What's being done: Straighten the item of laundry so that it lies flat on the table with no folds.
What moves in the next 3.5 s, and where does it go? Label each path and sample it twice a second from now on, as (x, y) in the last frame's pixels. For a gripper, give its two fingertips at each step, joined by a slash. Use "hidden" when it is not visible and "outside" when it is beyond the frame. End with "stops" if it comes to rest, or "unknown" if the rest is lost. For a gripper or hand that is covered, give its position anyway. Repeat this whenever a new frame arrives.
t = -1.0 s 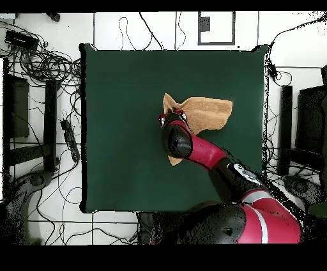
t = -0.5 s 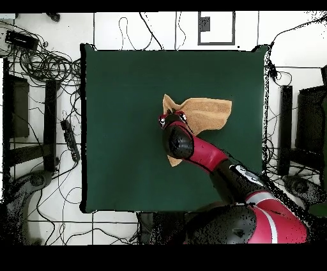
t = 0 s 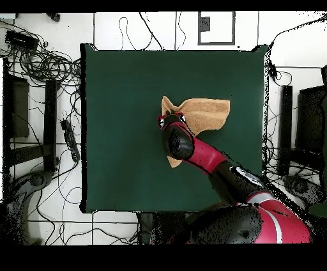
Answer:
tan towel: (190, 123) (190, 123) (190, 124) (189, 124) (186, 123) (180, 122) (176, 121) (173, 122)
gripper: (170, 112)/(170, 112) (170, 112)/(170, 112) (170, 112)/(170, 112) (170, 111)/(170, 111) (167, 108)/(167, 108) (163, 105)/(163, 105) (161, 104)/(161, 104) (156, 104)/(156, 104)

